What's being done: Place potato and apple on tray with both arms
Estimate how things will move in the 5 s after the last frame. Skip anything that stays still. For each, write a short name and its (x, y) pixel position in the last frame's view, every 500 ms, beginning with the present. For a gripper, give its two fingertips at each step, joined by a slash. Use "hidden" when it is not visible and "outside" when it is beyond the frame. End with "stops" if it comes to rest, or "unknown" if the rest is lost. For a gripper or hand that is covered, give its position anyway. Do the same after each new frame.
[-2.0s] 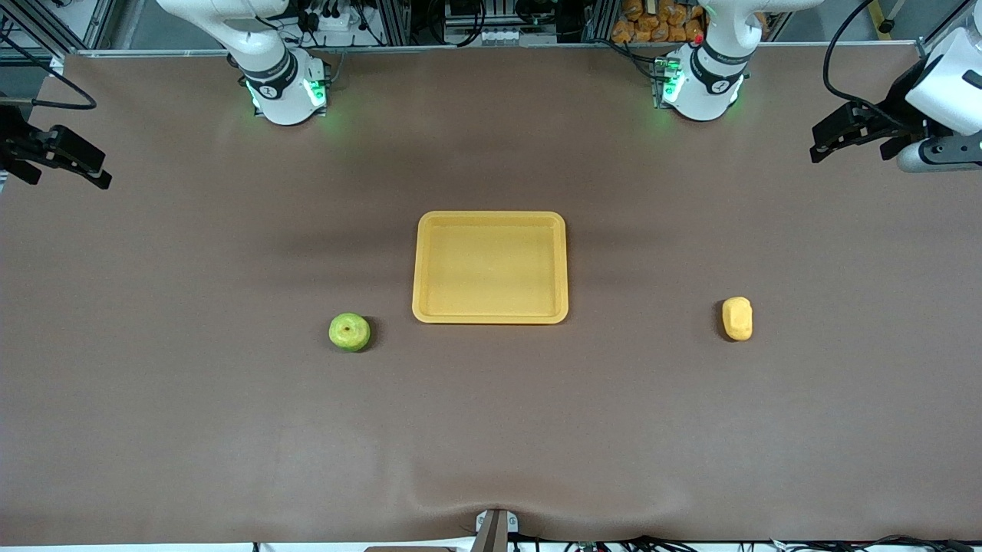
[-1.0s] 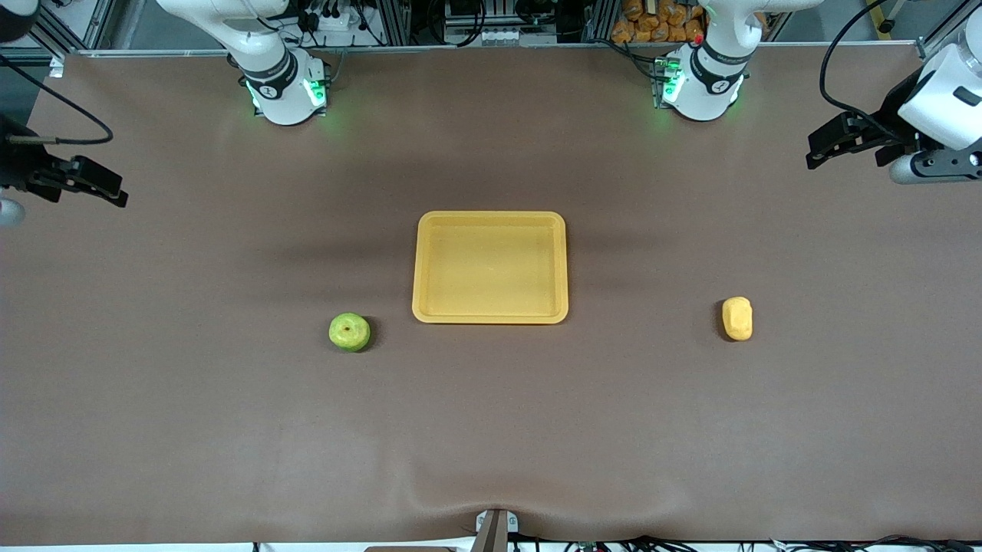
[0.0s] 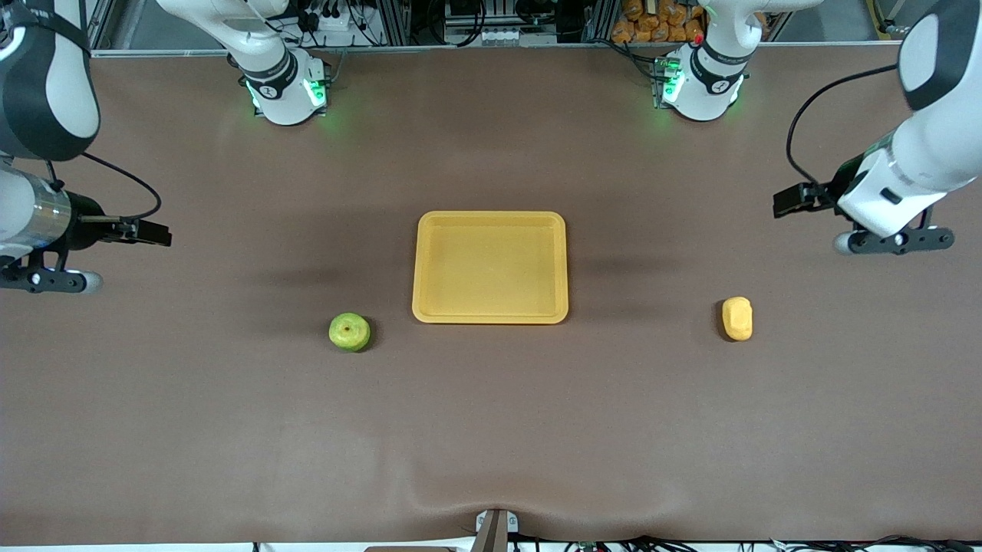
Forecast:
robot's left gripper: (782, 217)/(839, 213) (758, 251)/(810, 248) (757, 277)/(808, 274) (746, 302)/(794, 300) (736, 317)/(782, 315) (734, 326)/(778, 324) (729, 330)/(772, 328) (728, 330)/(770, 328) (728, 330)/(765, 328) stops
robot's right gripper: (114, 236)/(168, 240) (125, 253)/(178, 257) (145, 271)/(196, 273) (182, 287)/(228, 289) (214, 297)/(260, 301) (245, 307)/(289, 310) (278, 315)/(321, 319) (304, 323)/(346, 328) (322, 326)/(363, 332) (330, 329)/(370, 335) (336, 329)/(373, 334)

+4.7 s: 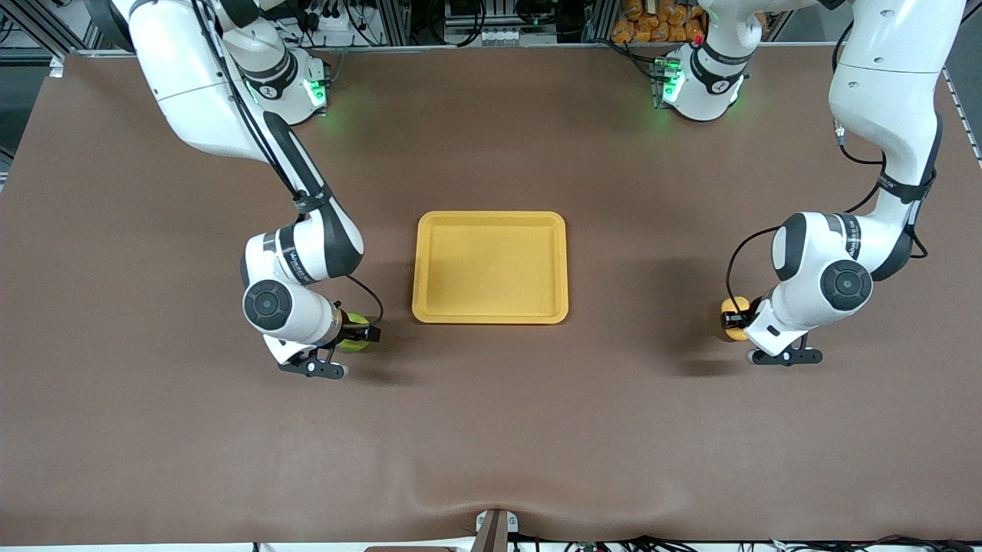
green apple: (350, 331) (347, 331) (343, 331) (319, 323) (310, 312) (334, 301) (363, 287) (386, 277) (404, 274) (420, 274) (437, 273)
yellow potato: (738, 319) (734, 315) (730, 311) (704, 305) (657, 296) (601, 284) hidden hidden hidden hidden hidden
robot's left gripper: (732, 330)/(754, 329) (736, 326)/(759, 325) (722, 323)/(746, 323) (694, 316)/(719, 319) (649, 305)/(674, 309) (583, 287)/(606, 288) (549, 286)/(572, 286) (533, 284)/(555, 284) (535, 285)/(557, 285) (536, 285)/(558, 284) (530, 297)/(571, 295)
robot's right gripper: (332, 331)/(372, 336) (336, 330)/(371, 334) (324, 328)/(360, 333) (299, 321)/(337, 327) (289, 308)/(328, 314) (317, 296)/(357, 303) (345, 281)/(384, 289) (366, 272)/(403, 280) (389, 263)/(425, 272) (411, 259)/(446, 269) (422, 264)/(455, 274)

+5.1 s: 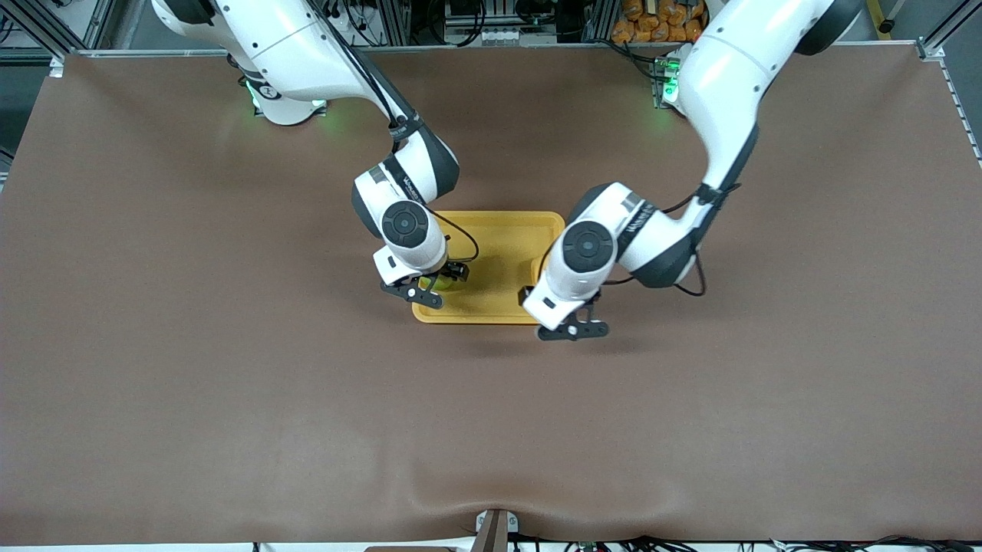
robot's left gripper: (535, 306)/(577, 303) (604, 326)/(653, 321) (687, 321)/(740, 321) (729, 315)/(785, 313) (786, 285)/(845, 278) (803, 244)/(867, 236) (811, 226)/(876, 217) (818, 205)/(886, 196) (816, 183)/(885, 175) (816, 169)/(885, 162) (817, 163)/(887, 155)
robot's right gripper: (422, 264)/(455, 275) (422, 264)/(455, 276) (422, 265)/(458, 279) (411, 265)/(449, 280) (390, 278)/(428, 297) (357, 291)/(395, 315) (301, 295)/(338, 325) (244, 290)/(286, 316) (193, 279)/(241, 300) (129, 253)/(182, 267) (60, 213)/(119, 224)

